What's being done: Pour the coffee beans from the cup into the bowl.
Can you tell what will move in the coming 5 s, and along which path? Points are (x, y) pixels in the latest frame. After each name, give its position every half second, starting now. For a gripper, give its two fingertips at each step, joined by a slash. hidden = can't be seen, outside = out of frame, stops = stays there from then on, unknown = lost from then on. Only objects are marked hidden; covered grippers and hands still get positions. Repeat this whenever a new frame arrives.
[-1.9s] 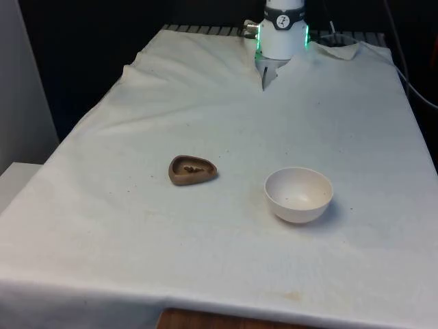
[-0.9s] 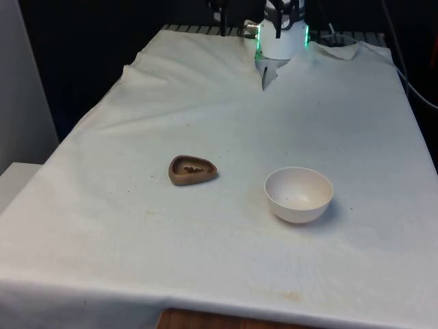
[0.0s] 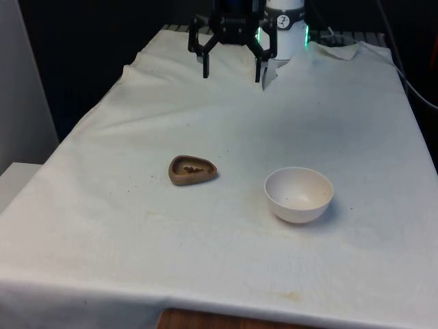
black two-finger gripper: (205, 77)/(257, 82) (196, 84)/(247, 88) (184, 92)/(235, 95) (171, 101)/(222, 103) (159, 117)/(209, 118) (155, 129)/(203, 129) (151, 140)/(198, 139) (150, 149)/(196, 147) (149, 156)/(195, 155) (146, 161)/(191, 160) (139, 165)/(185, 163)

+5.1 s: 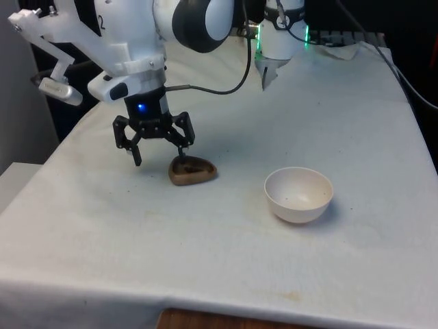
brown wooden cup: (192, 170) (192, 170) (192, 170) (192, 170) (192, 170) (192, 170) (192, 170) (181, 170) (181, 170) (179, 161) (177, 152)
coffee beans: (193, 169) (193, 169) (193, 169) (193, 169) (193, 169) (193, 169) (193, 169) (180, 169) (181, 169) (178, 161) (177, 151)
black two-finger gripper: (138, 165)/(183, 164) (139, 167)/(183, 166) (139, 169)/(183, 168) (138, 170)/(182, 168) (137, 171)/(181, 169) (137, 171)/(181, 169) (144, 173)/(176, 172) (156, 173)/(164, 172) (156, 173)/(164, 172) (153, 165)/(161, 163) (150, 155)/(159, 153)

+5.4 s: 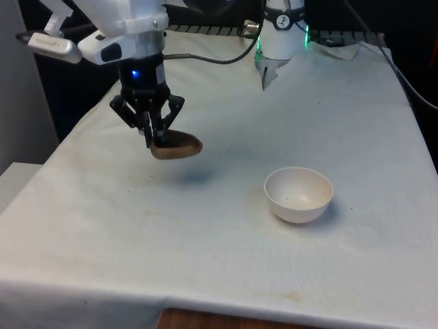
brown wooden cup: (176, 145) (177, 134) (183, 128) (190, 122) (199, 120) (216, 121) (234, 123) (246, 128) (255, 134) (254, 136) (259, 138)
coffee beans: (176, 144) (177, 133) (183, 128) (189, 121) (198, 120) (216, 120) (234, 122) (246, 128) (255, 133) (254, 135) (260, 138)
black two-finger gripper: (149, 147)/(158, 146) (149, 136)/(159, 135) (154, 129)/(164, 129) (161, 121)/(171, 121) (169, 118)/(181, 119) (186, 117)/(198, 119) (205, 119)/(217, 120) (217, 122)/(229, 123) (227, 127)/(239, 127) (227, 125)/(239, 127) (234, 125)/(245, 128)

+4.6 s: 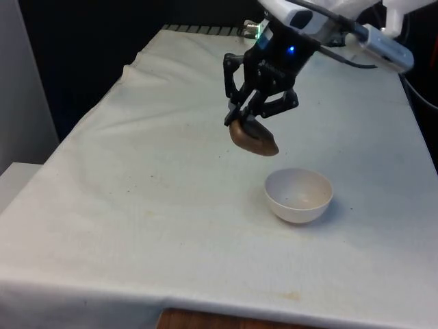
brown wooden cup: (253, 136) (261, 139) (270, 140) (273, 143) (276, 147) (281, 148) (286, 149) (289, 147) (294, 141) (298, 134) (307, 127)
coffee beans: (254, 136) (262, 138) hidden hidden (287, 158) (288, 166) (290, 177) (292, 184) (296, 204) (296, 204) (298, 201)
black two-finger gripper: (227, 125)/(239, 127) (236, 125)/(247, 128) (248, 124)/(258, 129) (253, 125)/(263, 130) (259, 126)/(267, 132) (265, 126)/(273, 132) (272, 124)/(279, 131) (279, 121)/(284, 128) (286, 113)/(289, 121) (293, 105)/(295, 114) (305, 98)/(307, 108)

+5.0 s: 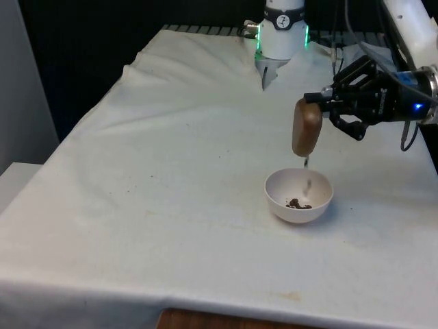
brown wooden cup: (307, 127) (312, 124) (313, 123) (310, 121) (303, 114) (296, 111) (290, 106) (284, 95) (282, 80) (282, 65) (281, 54)
black two-finger gripper: (305, 98)/(307, 108) (311, 94)/(313, 103) (311, 93)/(314, 102) (308, 90)/(311, 100) (300, 82)/(303, 92) (292, 78)/(295, 88) (284, 74)/(288, 84) (276, 61)/(281, 71) (274, 46)/(278, 56) (272, 31)/(277, 41) (270, 20)/(276, 30)

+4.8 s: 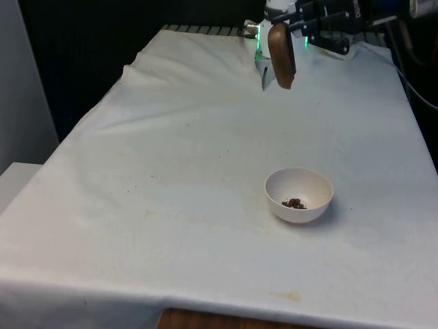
brown wooden cup: (282, 56) (281, 52) (280, 54) (280, 64) (282, 69) (279, 73) (270, 77) (255, 79) (239, 80) (227, 77) (223, 82)
black two-finger gripper: (271, 21)/(277, 31) (268, 19)/(275, 28) (266, 23)/(273, 31) (265, 33)/(273, 42) (265, 40)/(274, 48) (262, 45)/(271, 53) (252, 50)/(261, 57) (237, 54)/(247, 60) (221, 54)/(231, 61) (209, 53)/(219, 59) (206, 59)/(216, 64)

